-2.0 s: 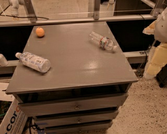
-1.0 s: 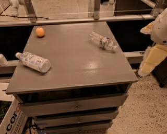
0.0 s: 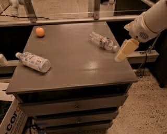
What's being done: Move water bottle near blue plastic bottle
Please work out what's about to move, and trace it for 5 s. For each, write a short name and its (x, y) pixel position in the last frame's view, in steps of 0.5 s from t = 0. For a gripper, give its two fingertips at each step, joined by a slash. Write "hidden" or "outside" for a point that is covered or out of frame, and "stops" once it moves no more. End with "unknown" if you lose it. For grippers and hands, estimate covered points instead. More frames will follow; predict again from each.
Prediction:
clear water bottle: (102, 42) (102, 42) (102, 42) (102, 42) (102, 42) (102, 42) (102, 41) (101, 40) (96, 39) (88, 37) (79, 39)
robot gripper with yellow fingers: (117, 60)/(124, 27) (113, 57)/(121, 27) (108, 56)/(118, 27) (101, 55)/(113, 29) (96, 55)/(108, 31) (94, 54)/(106, 33) (95, 52)/(105, 35) (97, 47)/(103, 36) (94, 45)/(98, 35) (88, 44)/(91, 34) (80, 46)/(82, 34)

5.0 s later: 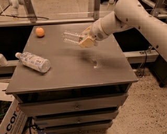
clear water bottle: (79, 39) (71, 41) (70, 42) (63, 47) (58, 51) (54, 55) (51, 57) (51, 57) (51, 57) (51, 57) (51, 54)
plastic bottle with blue and white label: (34, 62) (34, 62) (34, 62) (34, 62) (33, 63) (31, 65) (29, 66) stops
robot gripper with yellow fingers: (80, 46)/(82, 34) (73, 48)/(73, 35) (72, 49)/(72, 36) (66, 52)/(64, 40) (62, 56)/(59, 44) (59, 59)/(55, 47) (57, 61)/(52, 49) (57, 61)/(52, 49) (58, 62)/(51, 49) (62, 65)/(49, 42) (66, 65)/(53, 37)

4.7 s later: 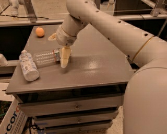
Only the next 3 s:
clear water bottle: (51, 56) (51, 54) (51, 53) (51, 54) (51, 55) (51, 54) (51, 51)
robot gripper with yellow fingers: (63, 66)/(49, 39) (67, 64)/(54, 37) (69, 62)/(58, 35) (70, 61)/(60, 34) (72, 60)/(63, 33) (76, 58)/(68, 31) (80, 56)/(73, 30)

